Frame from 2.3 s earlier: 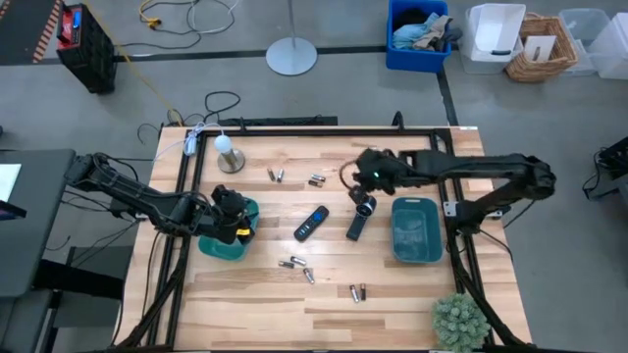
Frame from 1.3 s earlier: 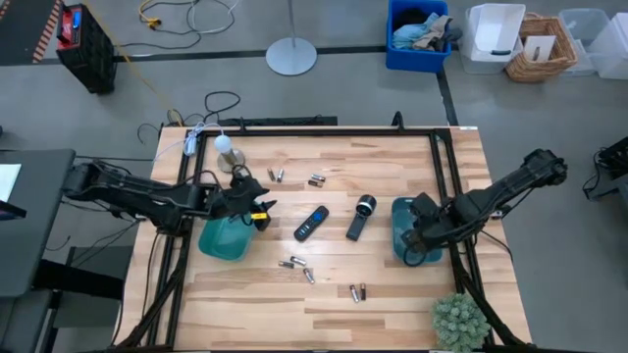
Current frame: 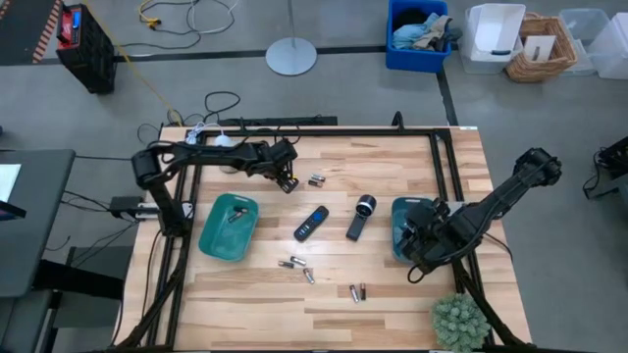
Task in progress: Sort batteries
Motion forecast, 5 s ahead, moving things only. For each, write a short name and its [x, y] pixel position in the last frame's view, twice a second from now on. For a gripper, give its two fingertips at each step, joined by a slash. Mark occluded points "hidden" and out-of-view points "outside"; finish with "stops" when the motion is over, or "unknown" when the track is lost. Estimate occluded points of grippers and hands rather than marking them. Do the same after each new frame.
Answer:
silver battery: hidden hidden hidden hidden hidden hidden hidden hidden [323, 175] [343, 182] [375, 202]
robot's left gripper: [280, 168]/[288, 176] [279, 167]/[287, 175] [280, 168]/[287, 176] [280, 169]/[287, 177] [278, 170]/[286, 177] [279, 174]/[286, 181] [280, 178]/[285, 182] [284, 179]/[285, 181] [314, 174]/[314, 176] [345, 187]/[345, 189] [376, 203]/[376, 206]
robot's right gripper: [401, 227]/[410, 216] [398, 228]/[408, 217] [397, 228]/[406, 217] [397, 228]/[406, 217] [396, 227]/[405, 216] [396, 227]/[405, 216] [395, 227]/[405, 216] [395, 226]/[404, 215] [388, 223]/[396, 210] [387, 208]/[392, 193] [392, 188]/[397, 173]

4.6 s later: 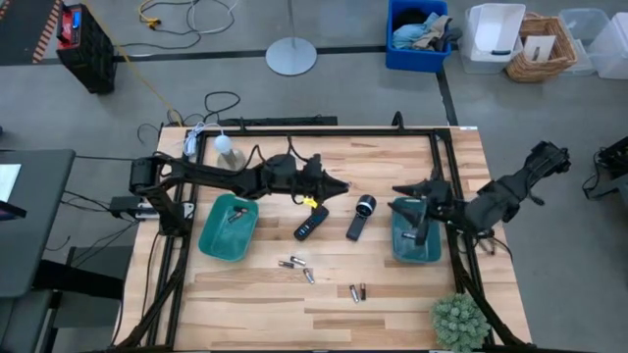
silver battery: [348, 184] [382, 207] [407, 226] [414, 238] [418, 251] stops
robot's left gripper: [349, 188]/[349, 190] [384, 210]/[384, 213] [411, 232]/[411, 234] [411, 226]/[411, 234] [410, 223]/[410, 233] [405, 221]/[405, 221] [365, 205]/[365, 205] [298, 196]/[298, 196] [272, 196]/[272, 196] [271, 210]/[271, 210] [270, 218]/[270, 218]
robot's right gripper: [388, 202]/[393, 187] [393, 188]/[398, 172] [396, 185]/[400, 170] [394, 187]/[399, 171] [393, 196]/[397, 179] [393, 203]/[397, 186] [392, 208]/[395, 190] [353, 217]/[358, 202] [317, 250]/[322, 236] [303, 274]/[308, 260] [307, 279]/[314, 266]

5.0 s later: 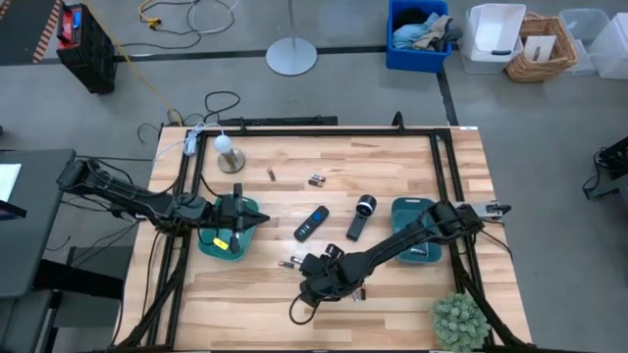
silver battery: hidden hidden hidden hidden hidden hidden hidden hidden hidden [324, 251] [354, 234]
robot's right gripper: [307, 279]/[314, 266] [312, 279]/[318, 266] [314, 276]/[318, 264] [309, 275]/[311, 262] [302, 277]/[304, 262] [304, 279]/[305, 269] [306, 278]/[306, 276] [304, 279]/[304, 277] [300, 273]/[300, 271] [324, 251]/[324, 249] [378, 236]/[378, 234]

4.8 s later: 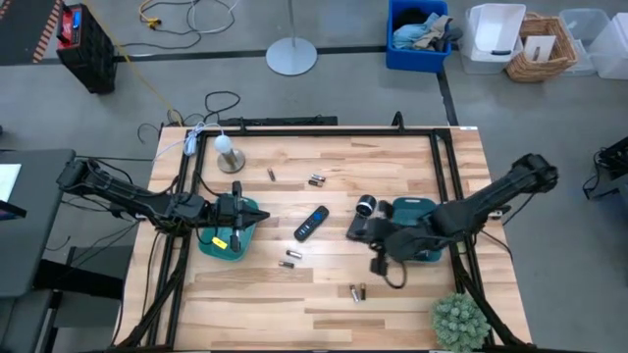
silver battery: hidden [409, 235] hidden hidden hidden [416, 249] stops
silver battery: [354, 234] hidden hidden hidden hidden hidden hidden hidden hidden [414, 214] [414, 214]
robot's left gripper: [270, 215]/[270, 215] [271, 210]/[271, 210] [284, 203]/[284, 203] [291, 202]/[291, 202] [293, 188]/[293, 188] [290, 177]/[290, 177] [300, 177]/[300, 178] [317, 183]/[318, 188] [317, 186]/[317, 190] [304, 218]/[303, 223] [290, 242]/[287, 248]
robot's right gripper: [355, 240]/[355, 238] [400, 229]/[401, 227] [414, 228]/[416, 227] [415, 227]/[416, 226] [414, 227]/[421, 221] [378, 224]/[383, 215] [361, 223]/[365, 213] [362, 235]/[365, 224] [363, 235]/[366, 224] [363, 231]/[366, 221] [362, 230]/[365, 219]

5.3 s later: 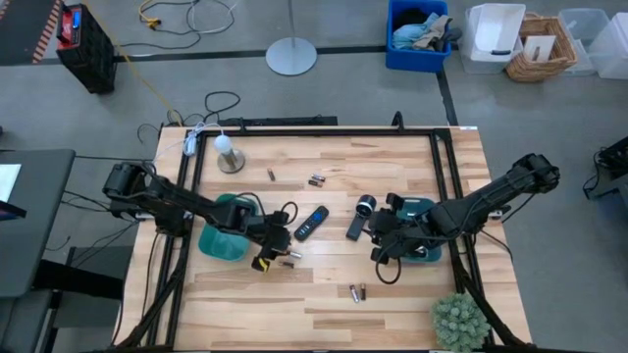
silver battery: [293, 255] [293, 255] [293, 255] [294, 254] [302, 250] [332, 234] [377, 227] [403, 228] [415, 227] [423, 227] [423, 227]
robot's left gripper: [291, 246]/[287, 255] [294, 245]/[291, 256] [295, 250]/[292, 261] [292, 251]/[291, 254] [299, 248]/[298, 250] [331, 229]/[331, 232] [380, 223]/[380, 226] [404, 227]/[404, 230] [404, 221]/[403, 231] [379, 209]/[379, 210] [307, 207]/[307, 207]
robot's right gripper: [362, 230]/[365, 219] [361, 230]/[364, 219] [361, 230]/[364, 219] [361, 230]/[364, 219] [360, 228]/[364, 217] [354, 209]/[358, 196] [373, 187]/[377, 170] [370, 189]/[375, 172] [369, 189]/[374, 172] [370, 191]/[375, 173] [347, 198]/[352, 182]

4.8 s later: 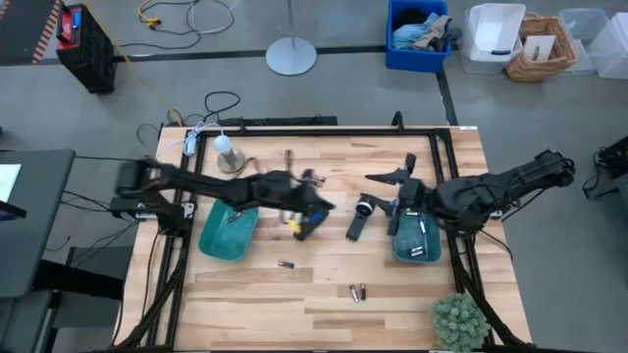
black and copper battery: [286, 265] [286, 265] [286, 265] hidden hidden hidden hidden [271, 247] [249, 232] [231, 225] [234, 233]
robot's left gripper: [334, 207]/[334, 207] [281, 204]/[281, 204] [261, 201]/[261, 201] [253, 199]/[253, 199] [252, 198]/[252, 198] [252, 198]/[252, 198] [252, 198]/[252, 198] [252, 198]/[252, 198] [243, 194]/[243, 194] [236, 193]/[236, 193] [237, 194]/[237, 194]
robot's right gripper: [361, 193]/[366, 176] [318, 223]/[321, 208] [289, 249]/[291, 235] [283, 265]/[284, 252] [286, 268]/[288, 257] [287, 262]/[288, 259] [283, 260]/[283, 258] [268, 251]/[268, 248] [248, 236]/[248, 233] [230, 228]/[231, 224] [228, 227]/[230, 215]

